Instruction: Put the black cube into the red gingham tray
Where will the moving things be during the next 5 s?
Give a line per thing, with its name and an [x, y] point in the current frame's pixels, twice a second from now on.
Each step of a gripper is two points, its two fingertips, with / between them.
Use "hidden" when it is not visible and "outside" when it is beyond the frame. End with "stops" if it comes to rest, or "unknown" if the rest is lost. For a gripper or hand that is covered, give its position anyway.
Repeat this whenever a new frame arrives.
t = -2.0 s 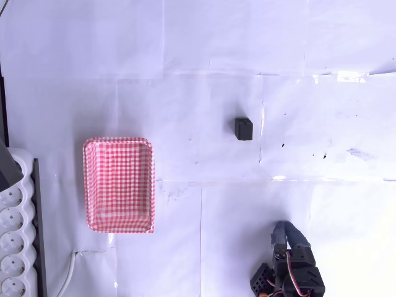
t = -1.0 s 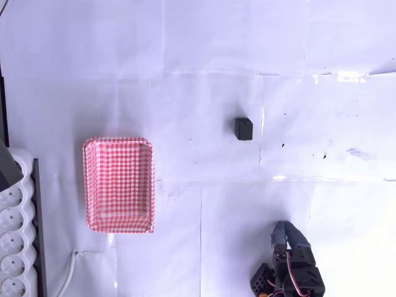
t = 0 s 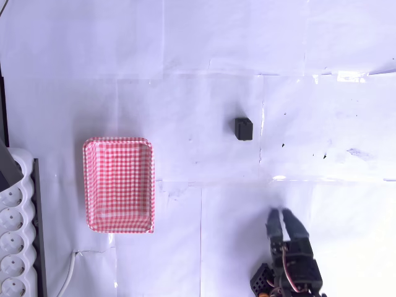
black cube: [244, 129] [244, 129] [244, 129] [244, 129] [244, 129] [244, 129] [244, 129] [244, 128] [247, 125] [243, 125] [205, 153]
robot gripper: [274, 210]/[285, 210] [238, 206]/[278, 189] [221, 196]/[272, 168] [216, 175]/[268, 147] [210, 157]/[264, 127] [207, 146]/[262, 116] [207, 143]/[260, 113] [216, 127]/[258, 112] [227, 117]/[256, 111] [227, 117]/[250, 113] [190, 152]/[211, 144]

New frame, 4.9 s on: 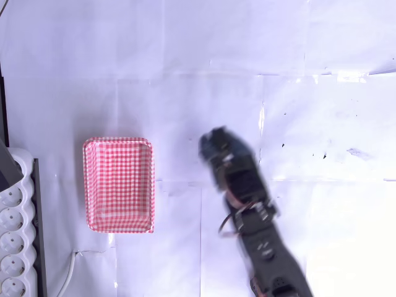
black cube: [220, 139] [145, 208] [127, 194] [124, 186] [125, 178] stops
robot gripper: [204, 137]/[225, 131] [132, 209]/[155, 196] [118, 198]/[137, 184] [134, 197]/[152, 184] [158, 198]/[177, 186] [252, 204]/[264, 200] [283, 216]/[290, 216] [280, 223]/[287, 223] stops

